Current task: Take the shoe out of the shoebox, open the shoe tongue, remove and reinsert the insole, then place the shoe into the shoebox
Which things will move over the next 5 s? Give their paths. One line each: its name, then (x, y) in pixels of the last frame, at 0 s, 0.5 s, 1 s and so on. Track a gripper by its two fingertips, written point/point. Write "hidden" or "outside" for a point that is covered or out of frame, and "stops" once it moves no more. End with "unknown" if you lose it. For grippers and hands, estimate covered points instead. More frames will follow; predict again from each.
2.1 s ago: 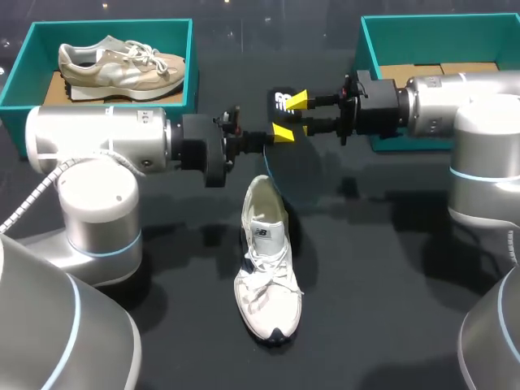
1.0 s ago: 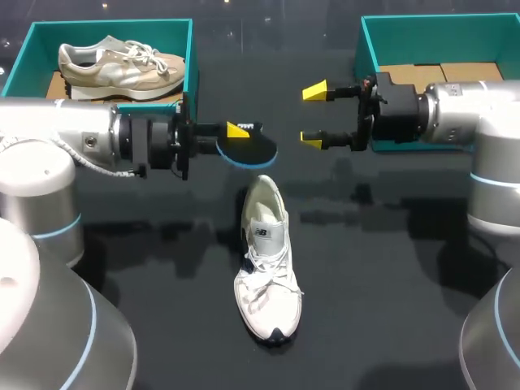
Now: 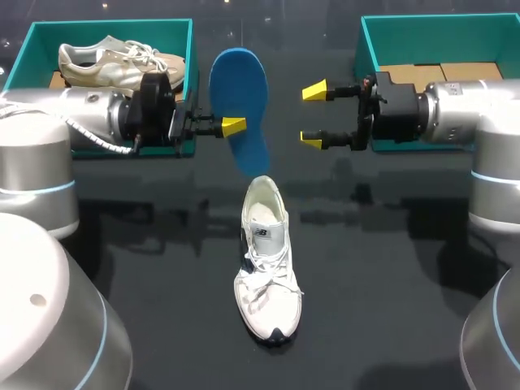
black and blue insole: (240, 110) (245, 106) (247, 109) (252, 125) (258, 140) (264, 147) (269, 148) stops
robot's left gripper: (246, 120)/(245, 123) (253, 109)/(252, 110) (250, 110)/(250, 110) (250, 129)/(250, 127) (257, 138)/(258, 136) (270, 142)/(270, 139) stops
robot's right gripper: (302, 97)/(300, 134) (302, 97)/(300, 134) (302, 97)/(300, 134) (302, 97)/(300, 134) (302, 101)/(302, 136) (311, 94)/(323, 129) (290, 72)/(318, 108) (257, 70)/(302, 97) (235, 92)/(289, 102) (224, 113)/(281, 114) (245, 125)/(300, 133)

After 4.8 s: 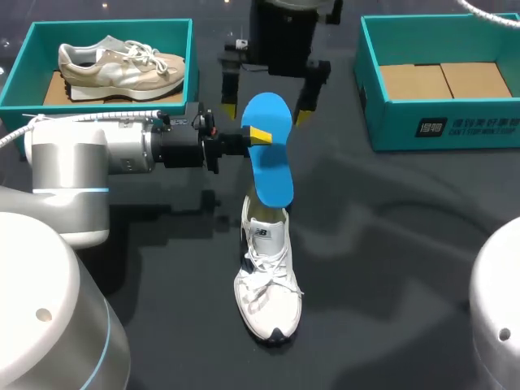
black and blue insole: (269, 148) (269, 148) (269, 148) (269, 148) (260, 146) (244, 137) (245, 133) (253, 135) (264, 147) (261, 159) (239, 170)
robot's left gripper: (271, 142)/(271, 140) (271, 142)/(271, 140) (271, 142)/(271, 140) (271, 142)/(271, 140) (270, 143)/(270, 141) (246, 134)/(245, 133) (241, 131)/(241, 131) (252, 143)/(251, 145) (259, 155)/(258, 157) (270, 165)/(269, 168) (235, 183)/(234, 186)
robot's right gripper: (233, 118)/(289, 123) (259, 128)/(310, 142) (269, 134)/(309, 157) (280, 138)/(304, 168) (291, 135)/(300, 170) stops

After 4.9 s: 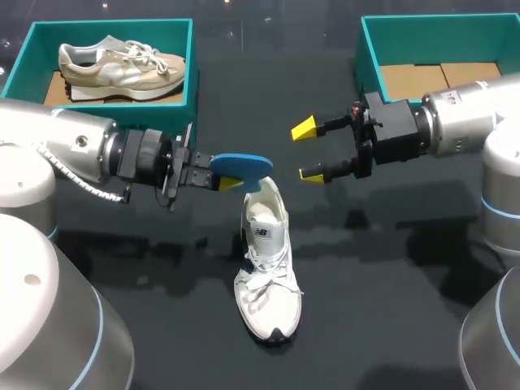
black and blue insole: (242, 171) (225, 168) (223, 170) (221, 172) (221, 173) (222, 168) (227, 161) (236, 155) (248, 148) (261, 143) (272, 140)
robot's left gripper: (245, 178)/(244, 181) (229, 169)/(228, 172) (231, 169)/(231, 172) (228, 171)/(227, 174) (227, 172)/(227, 175) (227, 164)/(227, 167) (231, 149)/(231, 152) (236, 151)/(236, 153) (252, 135)/(252, 137) (268, 132)/(268, 134) (272, 129)/(272, 131)
robot's right gripper: (292, 138)/(299, 173) (291, 138)/(299, 173) (292, 138)/(299, 173) (292, 138)/(299, 173) (292, 138)/(299, 173) (292, 138)/(299, 173) (292, 138)/(299, 173) (292, 138)/(299, 173) (282, 142)/(289, 174) (272, 135)/(279, 166) (259, 138)/(265, 158)

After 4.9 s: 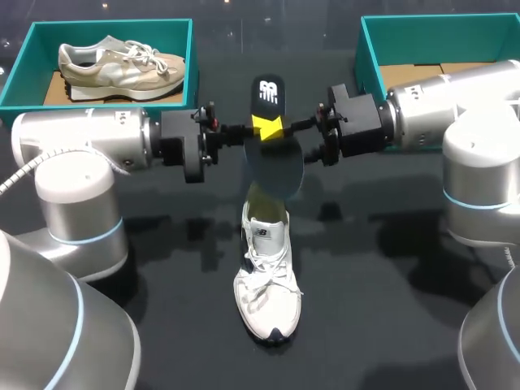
black and blue insole: (272, 140) (269, 140) (266, 140) (263, 141) (269, 138) (274, 135) (273, 129) stops
robot's left gripper: (273, 130)/(273, 132) (262, 124)/(262, 126) (262, 130)/(262, 132) (265, 132)/(265, 134) (246, 125)/(242, 152) (238, 119)/(232, 158) (220, 116)/(209, 161) (218, 124)/(207, 172) (224, 131)/(215, 176) (229, 153)/(220, 193) (229, 160)/(219, 199)
robot's right gripper: (260, 137)/(267, 160) (261, 142)/(265, 155) (259, 144)/(262, 156) (258, 149)/(259, 151) (266, 146)/(266, 147) (269, 147)/(270, 149) (267, 138)/(268, 140) (270, 138)/(271, 140) (271, 143)/(272, 144) (266, 148)/(267, 149) (269, 149)/(270, 149)

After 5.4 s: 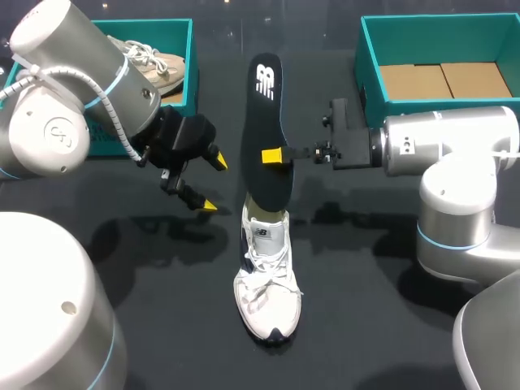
black and blue insole: (266, 134) (267, 134) (267, 135) (263, 137) (265, 141) (266, 145) (268, 149) (272, 139) (271, 148) (271, 157) (269, 173)
robot's left gripper: (222, 172)/(213, 209) (224, 176)/(217, 213) (226, 185)/(219, 223) (229, 189)/(224, 225) (234, 196)/(229, 232) (236, 200)/(232, 236) (238, 201)/(235, 238) stops
robot's right gripper: (262, 158)/(262, 158) (260, 157)/(261, 157) (262, 161)/(262, 161) (258, 163)/(258, 162) (260, 167)/(260, 166) (261, 170)/(262, 169) (262, 173)/(263, 173) (265, 164)/(265, 163) (265, 169)/(266, 169) (263, 180)/(264, 179) (262, 196)/(262, 195)

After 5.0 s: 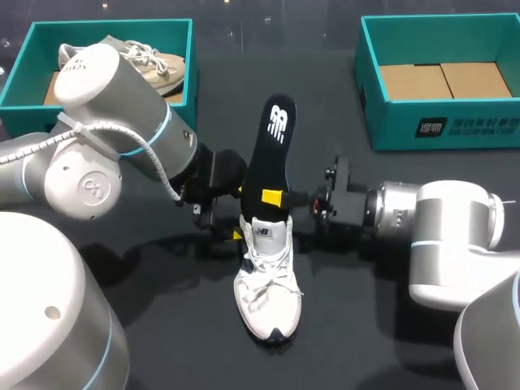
black and blue insole: (269, 173) (266, 186) (265, 189) (263, 192) (263, 191) (264, 190) (264, 189) (264, 190) (265, 202) (265, 211) (264, 213)
robot's right gripper: (262, 196)/(262, 195) (262, 211)/(262, 210) (261, 220)/(262, 219) (259, 218)/(259, 216) (258, 216)/(258, 213) (256, 212)/(257, 208) (254, 202)/(255, 198) (255, 187)/(255, 184) (257, 196)/(257, 196) (257, 216)/(257, 215) (251, 209)/(253, 204)

